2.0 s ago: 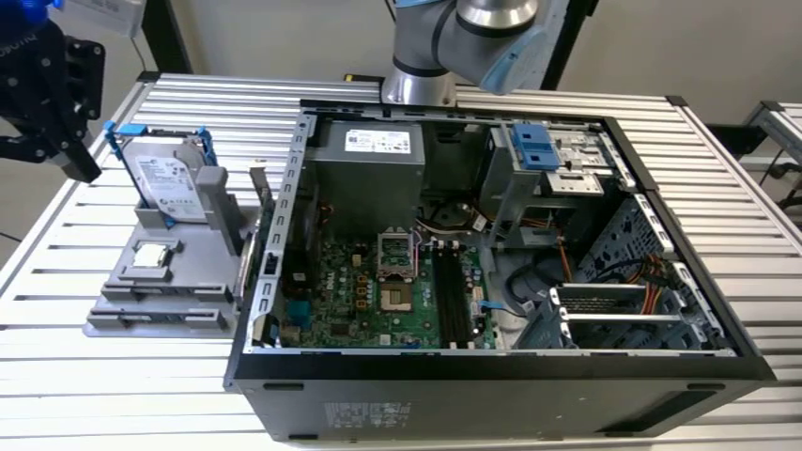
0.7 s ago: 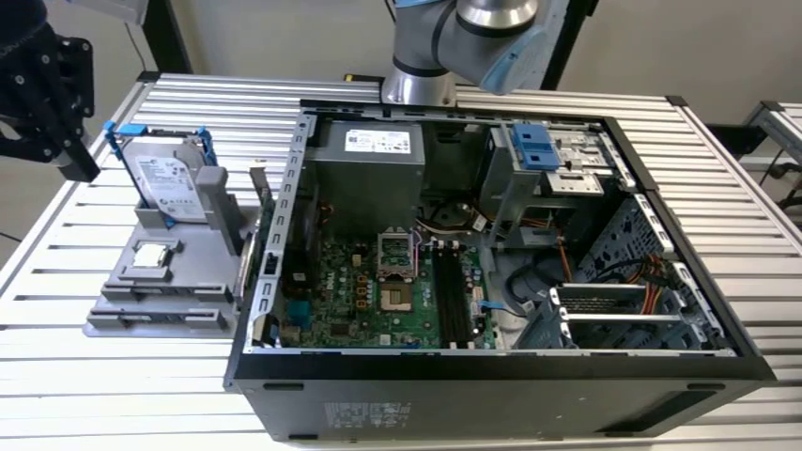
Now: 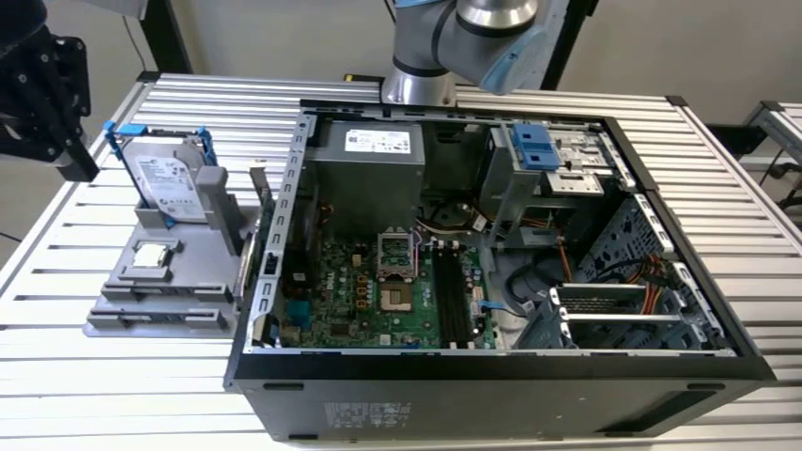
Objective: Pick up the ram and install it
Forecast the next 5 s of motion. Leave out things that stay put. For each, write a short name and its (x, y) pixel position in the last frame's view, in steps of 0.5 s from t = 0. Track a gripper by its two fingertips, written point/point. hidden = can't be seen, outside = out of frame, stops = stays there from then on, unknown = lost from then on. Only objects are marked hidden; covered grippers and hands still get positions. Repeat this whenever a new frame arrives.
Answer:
gripper: (84, 174)/(84, 174) (84, 174)/(84, 174) (83, 174)/(83, 174) (83, 174)/(83, 174) (83, 174)/(83, 174) (91, 129)/(57, 202) (91, 129)/(57, 202) (91, 129)/(57, 202) (94, 131)/(57, 204) stops

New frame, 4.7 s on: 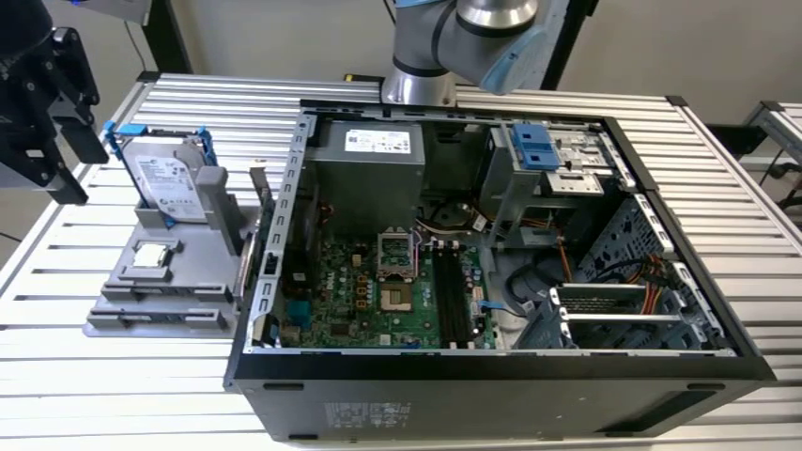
gripper: (97, 135)/(58, 207) (98, 135)/(59, 208) (99, 138)/(61, 211) (102, 143)/(65, 216) (105, 148)/(69, 220) (107, 151)/(71, 223) (107, 152)/(71, 224) (108, 153)/(72, 225) (110, 158)/(76, 230) (114, 166)/(81, 237) (117, 172)/(84, 243)

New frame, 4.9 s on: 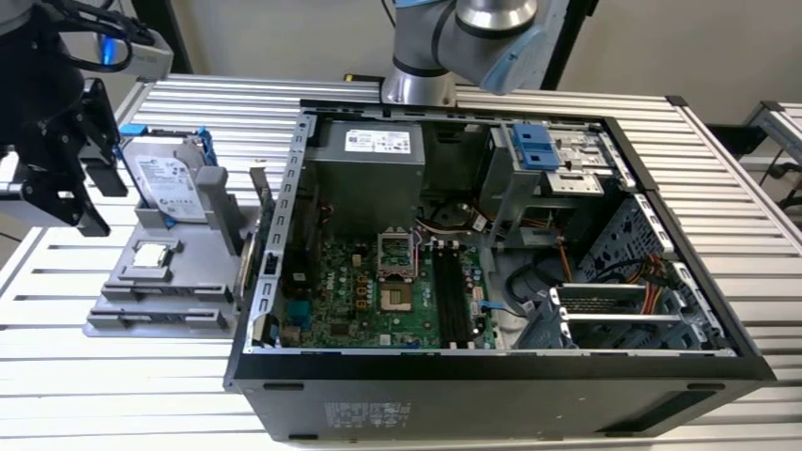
gripper: (116, 171)/(84, 242) (118, 177)/(85, 249) (119, 183)/(87, 256) (121, 190)/(89, 262) (122, 196)/(92, 269) (125, 202)/(94, 275) (127, 206)/(97, 278) (130, 209)/(99, 282) (132, 212)/(101, 285) (134, 216)/(103, 288) (137, 219)/(106, 291)

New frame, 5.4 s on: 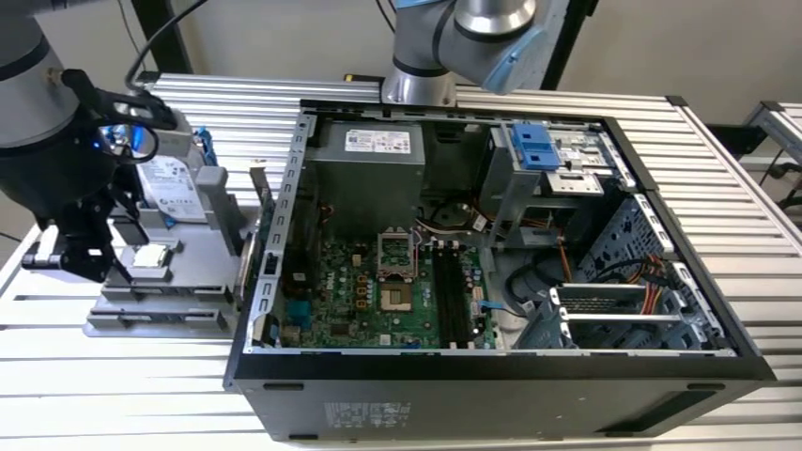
gripper: (138, 222)/(107, 293) (140, 225)/(110, 296) (142, 228)/(112, 299) (144, 231)/(114, 302) (146, 235)/(117, 305) (148, 239)/(119, 309) (149, 244)/(121, 314) (150, 249)/(122, 320) (151, 254)/(123, 325) (153, 258)/(125, 329) (155, 261)/(127, 332)

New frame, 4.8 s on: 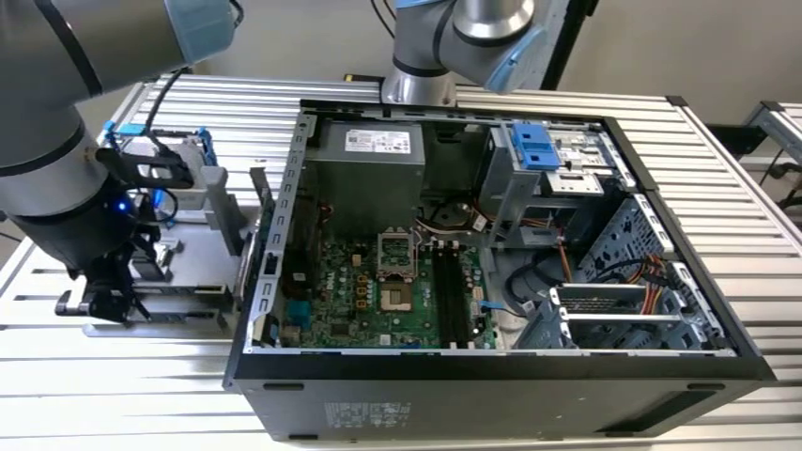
gripper: (154, 260)/(126, 330) (157, 263)/(128, 334) (159, 267)/(131, 337) (161, 270)/(133, 340) (162, 274)/(134, 344) (164, 278)/(136, 348) stops

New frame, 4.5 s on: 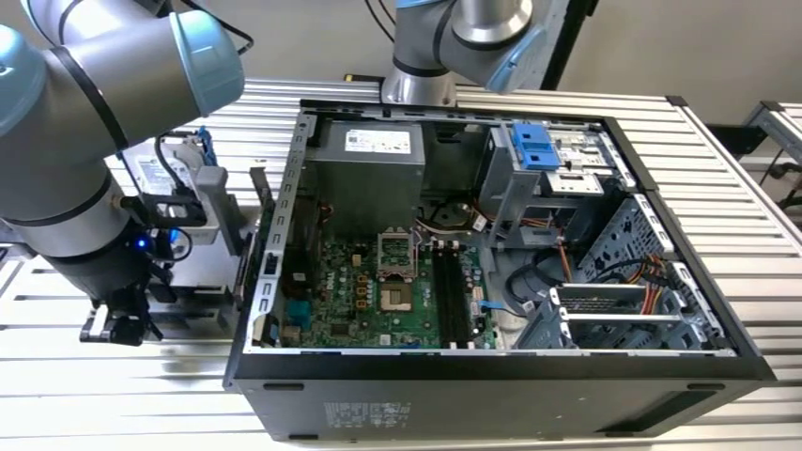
gripper: (167, 283)/(140, 352) (167, 283)/(140, 352) (166, 281)/(139, 350) (166, 281)/(139, 350) (166, 281)/(139, 350) (166, 280)/(139, 349) (165, 280)/(140, 349) (165, 279)/(140, 347) (166, 279)/(140, 347) (166, 279)/(140, 347) (158, 316)/(158, 316)

